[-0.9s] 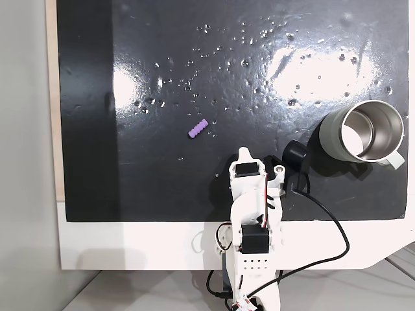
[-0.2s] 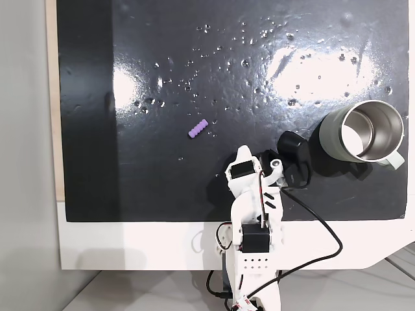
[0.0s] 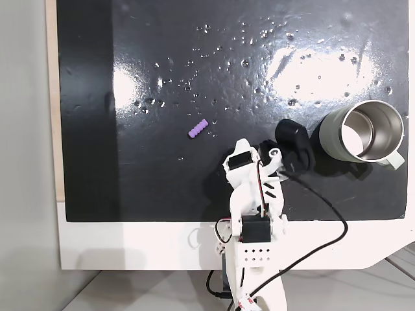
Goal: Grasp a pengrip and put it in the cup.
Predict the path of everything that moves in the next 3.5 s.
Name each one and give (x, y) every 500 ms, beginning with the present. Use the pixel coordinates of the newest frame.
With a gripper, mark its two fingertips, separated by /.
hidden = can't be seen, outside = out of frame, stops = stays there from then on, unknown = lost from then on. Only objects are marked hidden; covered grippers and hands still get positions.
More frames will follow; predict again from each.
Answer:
gripper: (250, 140)/(250, 140) (234, 130)/(233, 128) (222, 123)/(216, 112) (203, 141)/(194, 130) (204, 139)/(204, 139) (237, 135)/(236, 134) (323, 131)/(323, 129) (380, 125)/(380, 124)

